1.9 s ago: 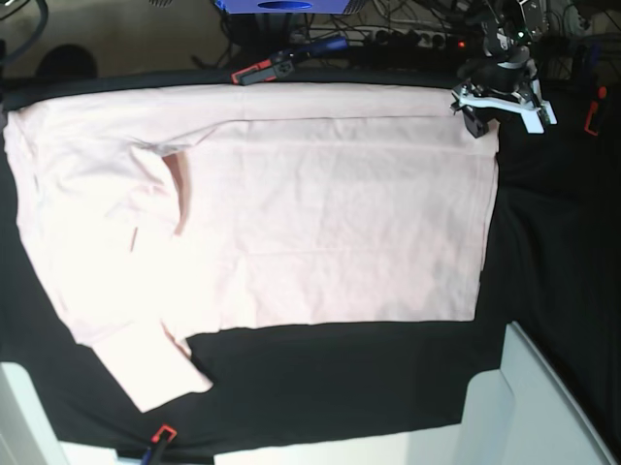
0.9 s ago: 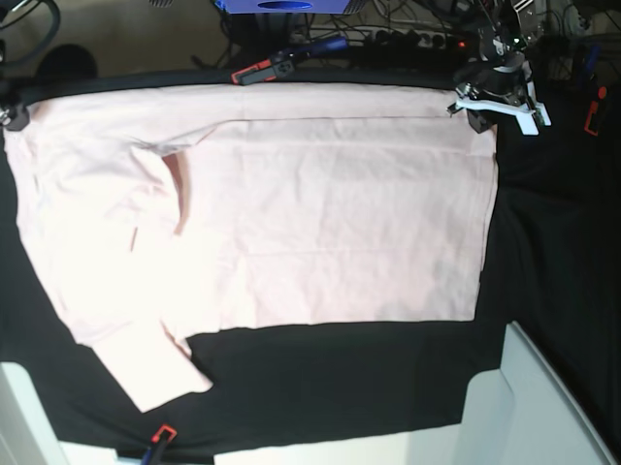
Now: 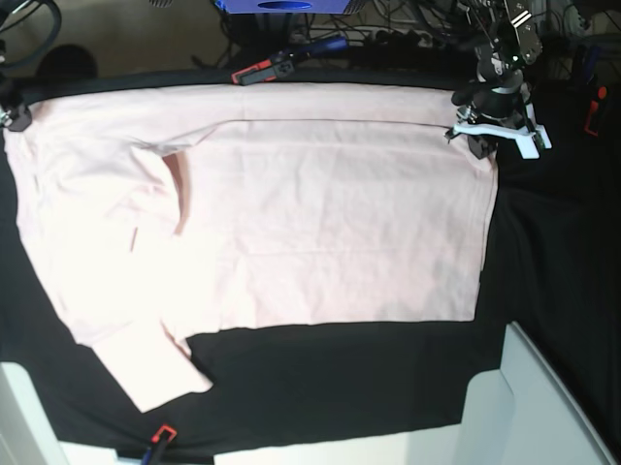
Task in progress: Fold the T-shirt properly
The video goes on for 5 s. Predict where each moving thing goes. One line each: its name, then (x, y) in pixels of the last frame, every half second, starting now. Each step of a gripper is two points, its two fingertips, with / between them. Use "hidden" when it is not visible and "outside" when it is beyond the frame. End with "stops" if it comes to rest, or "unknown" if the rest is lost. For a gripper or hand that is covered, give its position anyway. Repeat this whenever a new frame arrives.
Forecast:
robot's left gripper: (474, 148)/(473, 149) (470, 163)/(468, 165) (478, 162)/(462, 174) (529, 188)/(511, 204) (527, 199)/(503, 207) (535, 188)/(511, 194) (540, 195)/(515, 202) (532, 219)/(508, 228) (506, 244)/(467, 263) (491, 245)/(453, 265) (475, 255)/(458, 264)
robot's right gripper: (27, 123)/(14, 98) (34, 127)/(19, 102) (30, 128)/(15, 103) (28, 220)/(3, 204) (52, 281)/(27, 260) (52, 261)/(26, 241) (50, 258)/(23, 239) (61, 259)/(54, 255) (59, 257)/(58, 256) stops

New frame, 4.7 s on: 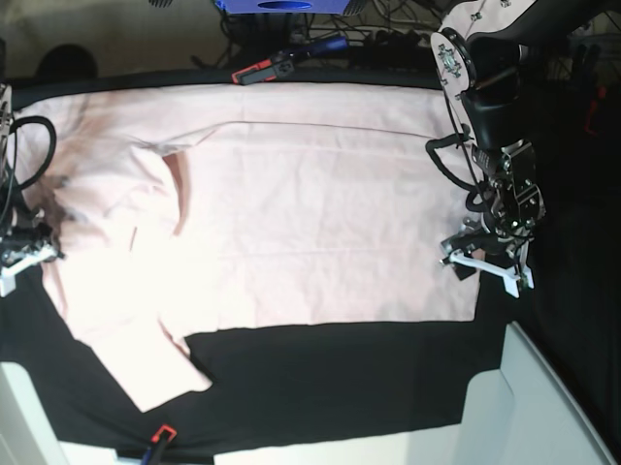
pale pink T-shirt: (244, 218) (244, 218) (244, 218) (244, 220) (244, 219) (239, 207) (238, 197) (237, 191) stops
robot's left gripper: (488, 247)/(453, 265) (474, 256)/(457, 265) (465, 259)/(464, 260) (478, 278)/(476, 279) (487, 271)/(486, 272) (497, 244)/(495, 245) (509, 217)/(508, 217) (511, 200)/(509, 201) (540, 215)/(516, 222) stops
robot's right gripper: (57, 252)/(56, 252) (57, 252)/(56, 252) (58, 253)/(57, 252) (56, 279)/(55, 278) (55, 278)/(54, 277) (50, 268)/(49, 268) (51, 241)/(50, 240) (55, 226)/(52, 222) (34, 280)/(16, 261) (78, 282)/(51, 265) (85, 271)/(58, 254)

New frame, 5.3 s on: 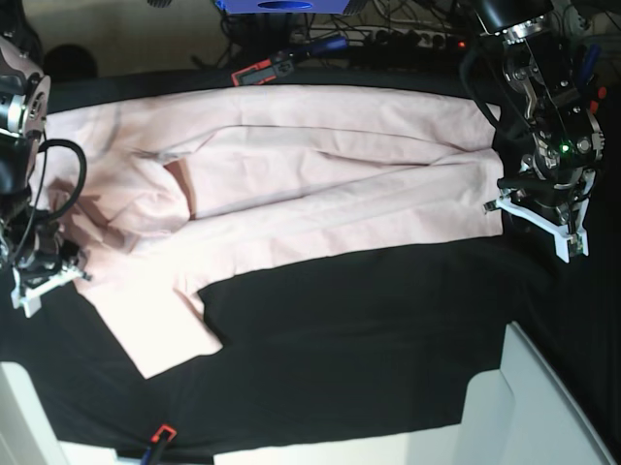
pale pink T-shirt: (236, 190) (236, 190) (236, 190) (236, 191) (236, 191) (241, 194) (249, 202) (251, 212) (252, 220) (252, 227) (247, 219)
robot's left gripper: (539, 213)/(515, 220) (532, 211)/(499, 222) (522, 215)/(483, 231) (510, 223)/(472, 240) (494, 228)/(485, 233) (500, 248)/(497, 250) (511, 284)/(508, 285) (520, 309)/(518, 310) (502, 353)/(499, 354) (505, 347)/(502, 348) (506, 318)/(503, 319)
robot's right gripper: (84, 266)/(74, 260) (80, 264)/(79, 263) (80, 264)/(79, 263) (80, 264)/(78, 263) (80, 264)/(79, 263) (79, 265)/(78, 264) (71, 288)/(70, 287) (62, 314)/(61, 314) (57, 329)/(56, 328) (35, 337)/(33, 336) (34, 298)/(33, 297)

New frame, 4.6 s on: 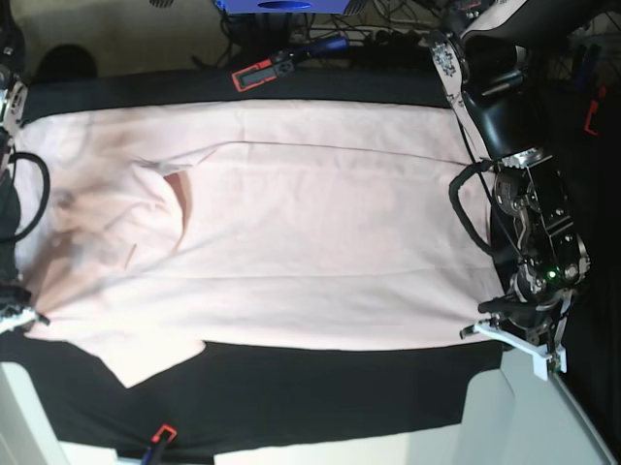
pale pink T-shirt: (252, 230) (245, 215) (239, 200) (236, 191) (236, 188) stops
robot's left gripper: (503, 339)/(500, 340) (507, 309)/(504, 309) (500, 255)/(497, 256) (496, 219)/(493, 220) (502, 217)/(499, 217) (502, 214)/(499, 214) (502, 213)/(499, 214) (503, 213)/(498, 213) (540, 235)/(508, 240) (547, 230)/(515, 236) (581, 190)/(552, 201)
robot's right gripper: (31, 328)/(30, 327) (35, 290)/(34, 289) (38, 251)/(37, 251) (38, 223)/(37, 223) (37, 231)/(36, 230) (27, 219)/(26, 218) (33, 214)/(31, 214) (30, 206)/(16, 199) (3, 212)/outside (54, 299)/(32, 287) (85, 282)/(57, 269)

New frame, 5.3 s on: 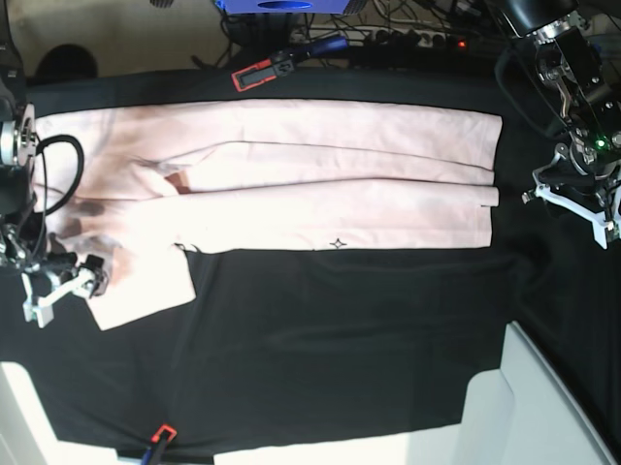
pale pink T-shirt: (236, 185) (237, 184) (239, 183) (241, 182) (247, 179) stops
robot's left gripper: (580, 192)/(551, 203) (579, 194)/(550, 205) (578, 194)/(549, 205) (570, 192)/(542, 203) (570, 197)/(542, 208) (556, 204)/(526, 213) (554, 205)/(524, 213) (553, 205)/(523, 213) (526, 194)/(473, 196) (502, 186)/(462, 203) (494, 186)/(453, 201)
robot's right gripper: (104, 284)/(75, 273) (103, 278)/(101, 278) (102, 279)/(101, 279) (85, 252)/(83, 252) (90, 194)/(89, 194) (100, 168)/(98, 168) (97, 143)/(78, 138) (85, 172)/(65, 167) (103, 169)/(82, 165) (104, 167)/(83, 165) (107, 161)/(86, 160)

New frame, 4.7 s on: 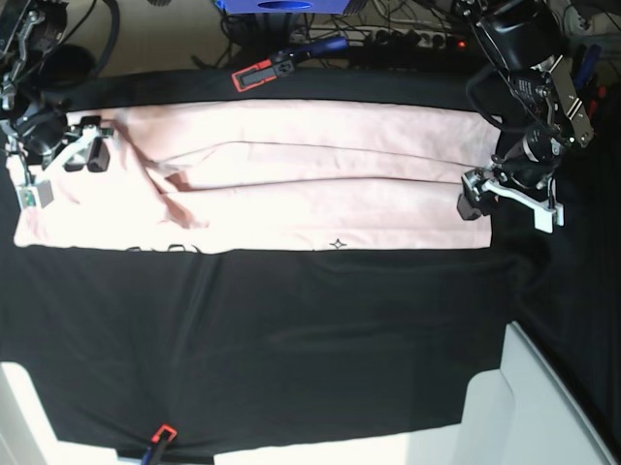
robot's left gripper: (500, 189)/(460, 207) (479, 186)/(464, 191) (474, 175)/(471, 176) (494, 180)/(490, 181) (482, 167)/(478, 168) (488, 163)/(485, 164) (500, 163)/(483, 168) (513, 163)/(494, 167) (516, 158)/(479, 169) (488, 167)/(475, 170) (493, 184)/(489, 185)
robot's right gripper: (106, 164)/(85, 163) (107, 161)/(86, 160) (107, 160)/(86, 160) (108, 155)/(87, 155) (109, 147)/(88, 146) (109, 148)/(88, 147) (115, 136)/(95, 135) stops

